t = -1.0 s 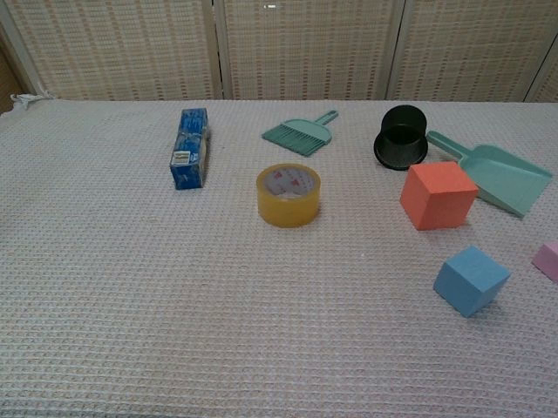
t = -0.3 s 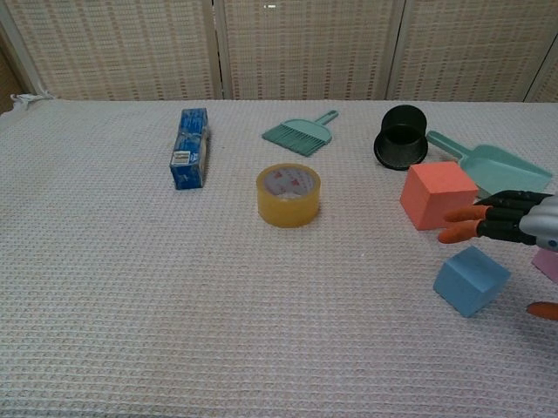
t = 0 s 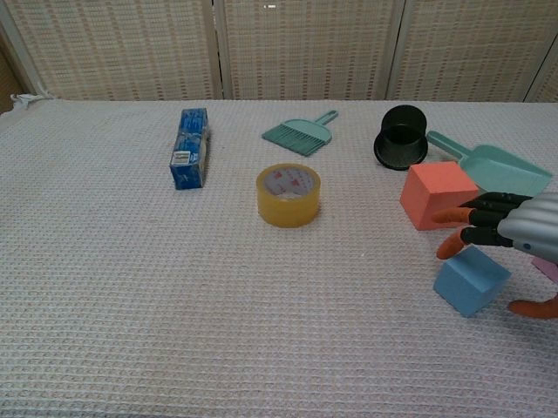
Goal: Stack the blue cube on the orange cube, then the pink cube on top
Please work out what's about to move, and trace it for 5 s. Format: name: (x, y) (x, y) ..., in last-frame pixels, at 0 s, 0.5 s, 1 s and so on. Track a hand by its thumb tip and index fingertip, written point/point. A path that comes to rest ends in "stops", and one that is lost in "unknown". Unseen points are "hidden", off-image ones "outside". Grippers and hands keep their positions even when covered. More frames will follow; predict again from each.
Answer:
blue cube: (472, 280) (476, 279) (480, 192) (468, 152) (454, 161) stops
pink cube: (555, 262) (555, 262) (555, 262) (555, 262) (555, 262) (555, 262) (555, 262) (555, 262) (555, 262) (553, 251) (550, 224)
five-fingered robot hand: (510, 306)/(439, 255) (504, 288)/(460, 253) (505, 205)/(466, 164) (490, 162)/(465, 127) (475, 170)/(452, 137) (479, 171)/(456, 138) (480, 172)/(437, 111) (545, 216)/(498, 157) (556, 271)/(525, 219) (556, 268)/(538, 229) (556, 235)/(544, 209)

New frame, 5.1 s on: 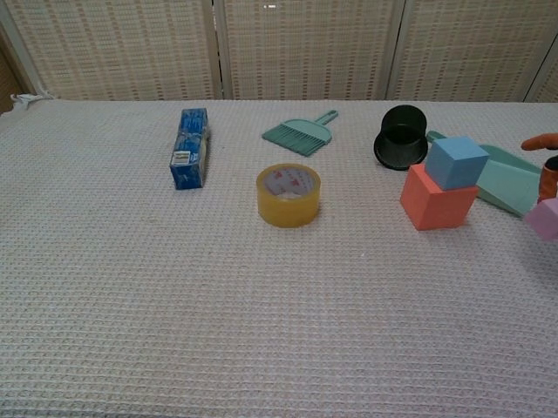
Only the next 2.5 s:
pink cube: (549, 219) (493, 150) (478, 134) (476, 134) stops
five-fingered robot hand: (556, 229)/(545, 205) (504, 157)/(487, 134) (489, 140)/(471, 117) (487, 140)/(469, 118) (489, 136)/(446, 88) (556, 129)/(504, 74)

